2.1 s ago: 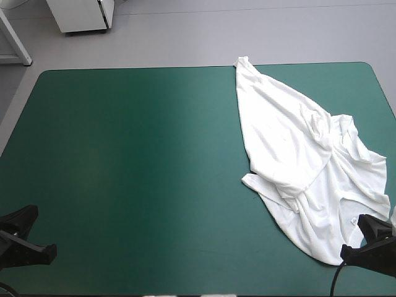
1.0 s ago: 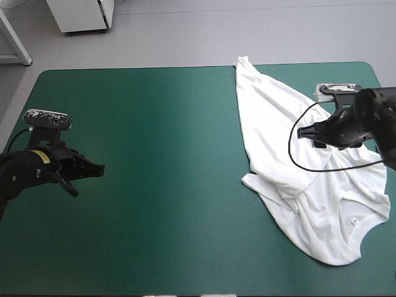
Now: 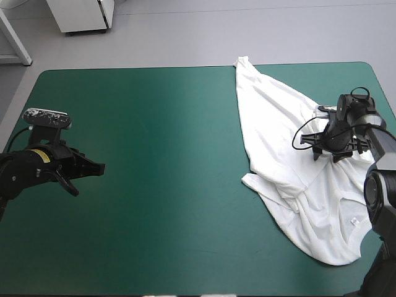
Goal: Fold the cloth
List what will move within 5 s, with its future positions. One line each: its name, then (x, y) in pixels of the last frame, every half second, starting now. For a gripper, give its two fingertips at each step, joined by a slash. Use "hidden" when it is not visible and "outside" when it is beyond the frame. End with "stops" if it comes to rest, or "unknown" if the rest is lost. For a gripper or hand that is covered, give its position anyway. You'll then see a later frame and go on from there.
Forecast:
white T-shirt: (312, 166) (306, 167) (273, 176) (233, 205) (218, 218) stops
left gripper: (73, 150)/(83, 155) (73, 150)/(83, 155) (73, 150)/(83, 155) (73, 150)/(83, 155) (73, 150)/(83, 155) (73, 149)/(83, 154) (76, 149)/(86, 154) (113, 147)/(125, 155) (135, 144)/(149, 152) (156, 141)/(171, 148) (174, 140)/(185, 145)
right gripper: (316, 160)/(335, 161) (314, 160)/(318, 160) (247, 175)/(250, 175) (201, 214)/(205, 214) (184, 238)/(189, 237) (177, 216)/(190, 217) (200, 158)/(212, 177) (272, 198)/(283, 225) (281, 205)/(290, 233) (283, 209)/(292, 237) (286, 215)/(294, 242)

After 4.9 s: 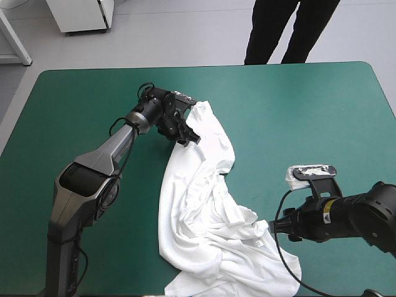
white T-shirt: (217, 217) (217, 217) (217, 217) (217, 217) (218, 210) (240, 147) (252, 114) (234, 144) (239, 155) (240, 156) (236, 153)
left gripper: (173, 140)/(186, 145) (178, 142)/(181, 144) (178, 142)/(181, 144) (178, 142)/(181, 144) (175, 137)/(178, 139) (146, 64)/(151, 66) (94, 6)/(100, 8) (53, 29)/(59, 30) (141, 99)/(145, 100) (158, 107)/(161, 108) (153, 113)/(164, 116)
right gripper: (285, 212)/(293, 239) (290, 231)/(299, 256) (287, 249)/(295, 272) (286, 263)/(289, 268) (273, 225)/(275, 230) (331, 143)/(333, 148) outside outside (296, 126)/(299, 127) (298, 119)/(302, 120) (288, 119)/(298, 121)

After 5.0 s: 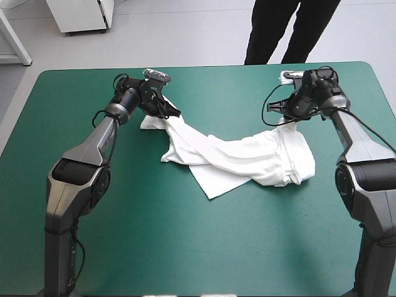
white T-shirt: (236, 153) (236, 153) (236, 153) (236, 153) (236, 153) (236, 153) (236, 153) (236, 153) (235, 153) (236, 153) (221, 140)
left gripper: (152, 114)/(164, 118) (141, 112)/(156, 116) (123, 109)/(139, 112) (127, 124)/(144, 128) (138, 116)/(153, 119) (133, 120)/(149, 122) (147, 123)/(152, 125) (149, 124)/(152, 125) (149, 124)/(152, 125) (143, 110)/(146, 111) (116, 66)/(120, 68)
right gripper: (286, 119)/(297, 121) (290, 111)/(308, 114) (305, 120)/(326, 123) (308, 131)/(329, 134) (308, 131)/(329, 134) (309, 131)/(330, 134) (311, 134)/(332, 136) (305, 160)/(325, 161) (299, 169)/(310, 170) (304, 178)/(308, 178) (324, 134)/(328, 136)

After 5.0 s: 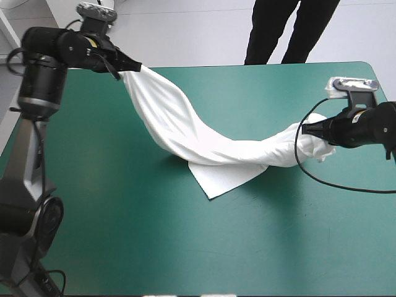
white T-shirt: (222, 142) (209, 114) (210, 144) (223, 174) (226, 184) (231, 183) stops
left gripper: (121, 69)/(124, 71) (47, 25)/(51, 30) (10, 25)/(11, 31) (71, 52)/(75, 57) (131, 97)/(134, 99) (143, 103)/(146, 104) (143, 107)/(151, 110) (128, 109)/(144, 111) (108, 102)/(125, 105) (134, 152)/(149, 141) (162, 208)/(181, 200)
right gripper: (322, 139)/(326, 141) (354, 67)/(359, 69) (387, 48)/(388, 50) (337, 89)/(342, 89) (309, 135)/(313, 137) (301, 116)/(304, 117) (293, 109)/(305, 111) (292, 114)/(310, 117) (302, 129)/(323, 132) (311, 133)/(331, 136) (312, 136)/(331, 139)

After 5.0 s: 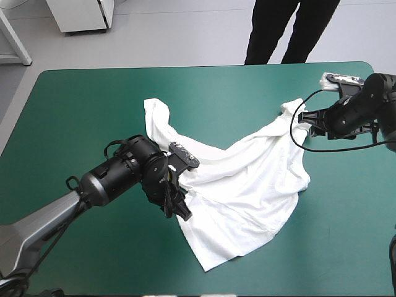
white T-shirt: (233, 182) (233, 182) (233, 182) (233, 182) (233, 182) (231, 181) (228, 180) (225, 141) (239, 108) (209, 87) (230, 112)
left gripper: (163, 209)/(181, 201) (170, 209)/(183, 211) (177, 211)/(183, 214) (179, 212)/(183, 214) (178, 211)/(181, 213) (173, 207)/(176, 209) (167, 202)/(170, 203) (149, 131)/(152, 133) (117, 42)/(122, 45) (54, 0)/(60, 0) (72, 20)/(78, 21)
right gripper: (312, 136)/(331, 139) (312, 136)/(331, 139) (313, 136)/(331, 139) (306, 138)/(324, 140) (297, 139)/(312, 141) (297, 140)/(307, 140) (298, 140)/(302, 139) (305, 105)/(309, 106) (333, 47)/(337, 48) (379, 0)/(384, 2) outside

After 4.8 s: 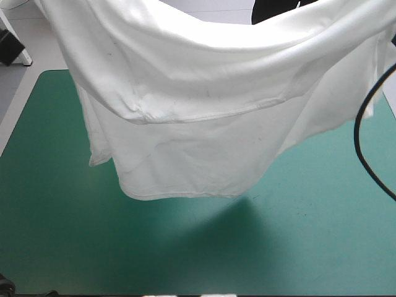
white T-shirt: (212, 84) (253, 148) (253, 154) (251, 158) (250, 163) stops
left gripper: (19, 0)/(25, 0) (144, 47)/(148, 50) (152, 63)/(157, 65) (158, 78)/(163, 80) (164, 94)/(169, 95) (148, 87)/(159, 90) (129, 100)/(145, 104) (125, 134)/(143, 139) (139, 162)/(157, 168) (151, 172)/(164, 177) (158, 183)/(162, 185)
right gripper: outside (337, 25)/(342, 27) (321, 49)/(327, 51) (305, 74)/(313, 75) (289, 99)/(298, 100) (288, 99)/(302, 100) (294, 105)/(312, 107) (304, 124)/(324, 127) (314, 143)/(336, 146) (318, 147)/(341, 152) (319, 147)/(342, 152)

